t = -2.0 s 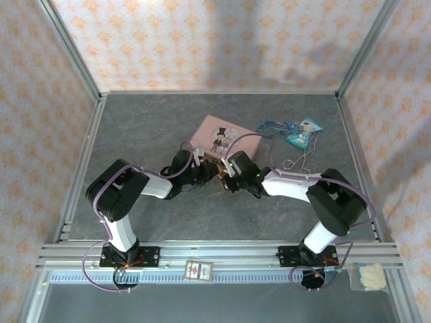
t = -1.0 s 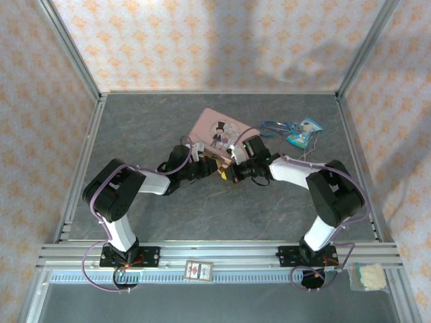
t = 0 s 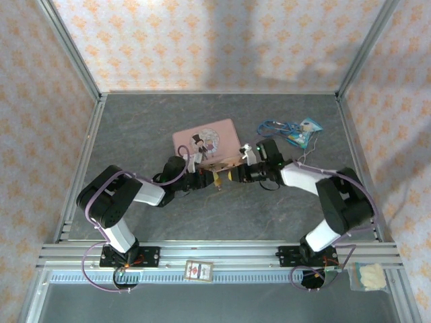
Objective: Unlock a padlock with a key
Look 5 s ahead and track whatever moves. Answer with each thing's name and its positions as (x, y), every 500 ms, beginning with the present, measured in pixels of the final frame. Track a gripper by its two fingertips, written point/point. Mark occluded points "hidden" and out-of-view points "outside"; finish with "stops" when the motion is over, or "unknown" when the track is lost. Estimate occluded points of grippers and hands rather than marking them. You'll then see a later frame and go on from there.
pink tin box: (207, 146) (206, 142) (204, 140) (202, 141) (201, 142) (201, 142) (201, 142) (201, 141) (200, 142) (202, 138) (203, 136)
small brass padlock: (218, 182) (220, 176) (220, 173) (214, 173) (211, 171) (213, 172) (215, 174) hidden (212, 176) (217, 172) (218, 169)
small metal key: (220, 188) (223, 181) (223, 179) (216, 179) (214, 178) (215, 179) (215, 181) hidden (216, 180) (221, 175) (222, 173)
robot's left gripper: (221, 176)/(221, 176) (221, 167)/(221, 167) (221, 168)/(221, 168) (208, 162)/(218, 158) (195, 158)/(204, 153) (201, 174)/(211, 170) (211, 172)/(221, 167) (218, 165)/(226, 162) (220, 166)/(221, 166) (222, 162)/(222, 161) (222, 160)/(223, 159)
robot's right gripper: (226, 178)/(228, 177) (224, 182)/(228, 181) (228, 173)/(233, 172) (224, 170)/(232, 167) (207, 176)/(216, 171) (220, 172)/(231, 168) (229, 170)/(239, 166) (230, 168)/(240, 165) (227, 176)/(236, 173) (221, 178)/(225, 179) (217, 174)/(219, 176)

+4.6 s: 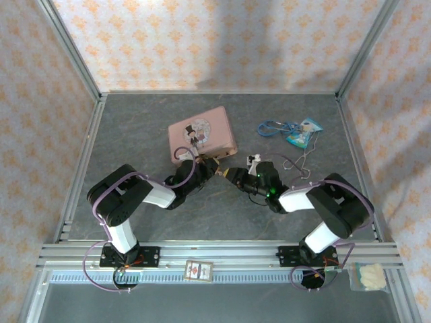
pink tin box: (203, 137) (203, 135) (203, 134) (202, 135) (201, 137) (201, 139) (202, 141) (204, 144) stops
small brass padlock: (218, 171) (218, 168) (217, 166) (216, 165) (214, 165) (213, 165) (212, 170) (211, 175) (211, 178) hidden hidden
small metal key: (222, 174) (222, 172) (221, 171) hidden hidden hidden hidden hidden (213, 183) hidden hidden
robot's left gripper: (222, 161)/(223, 161) (222, 160)/(223, 159) (222, 158)/(223, 158) (219, 159)/(219, 159) (218, 154)/(218, 154) (217, 156)/(218, 156) (218, 162)/(219, 162) (215, 171)/(222, 168) (192, 167)/(200, 161) (178, 167)/(186, 159) (176, 168)/(183, 160)
robot's right gripper: (221, 177)/(224, 178) (217, 174)/(219, 176) (217, 174)/(217, 174) (215, 174)/(215, 174) (214, 168)/(214, 168) (214, 168)/(214, 170) (223, 166)/(224, 172) (229, 164)/(237, 166) (209, 168)/(219, 165) (197, 184)/(206, 178) (203, 184)/(208, 180)

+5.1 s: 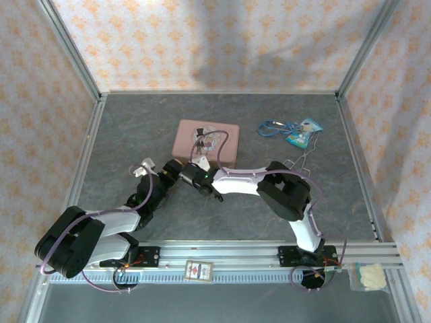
small brass padlock: hidden (197, 161) hidden hidden hidden (191, 164) (191, 163) (192, 164) (189, 166) (199, 181) (212, 199)
small metal key: hidden hidden hidden hidden hidden (195, 169) (195, 169) (197, 168) (195, 170) (203, 185) (214, 204)
robot's left gripper: (175, 167)/(183, 160) (172, 165)/(178, 157) (168, 167)/(175, 160) (179, 168)/(184, 162) (186, 160)/(190, 154) (188, 157)/(191, 154) (193, 155)/(193, 155) (189, 155)/(189, 155) (184, 156)/(184, 156) (208, 179)/(208, 179) (222, 194)/(227, 194)
robot's right gripper: (204, 183)/(207, 180) (208, 176)/(209, 175) (203, 171)/(204, 170) (195, 166)/(195, 165) (190, 166)/(190, 166) (188, 167)/(188, 167) (189, 168)/(189, 166) (194, 157)/(199, 149) (205, 147)/(219, 139) (227, 146)/(250, 141) (231, 144)/(254, 140)

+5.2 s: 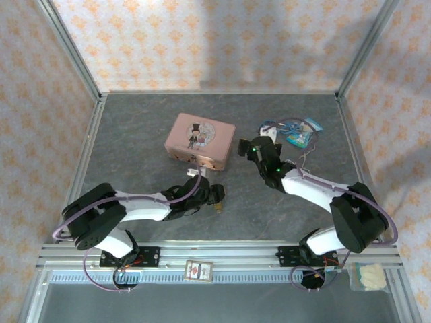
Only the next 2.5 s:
robot's left gripper: (218, 191)/(228, 190) (156, 142)/(179, 135) (118, 153)/(142, 143) (120, 163)/(144, 157) (120, 147)/(145, 142) (120, 147)/(145, 142)
robot's right gripper: (239, 144)/(263, 141) (286, 139)/(310, 143) (291, 150)/(315, 153) stops

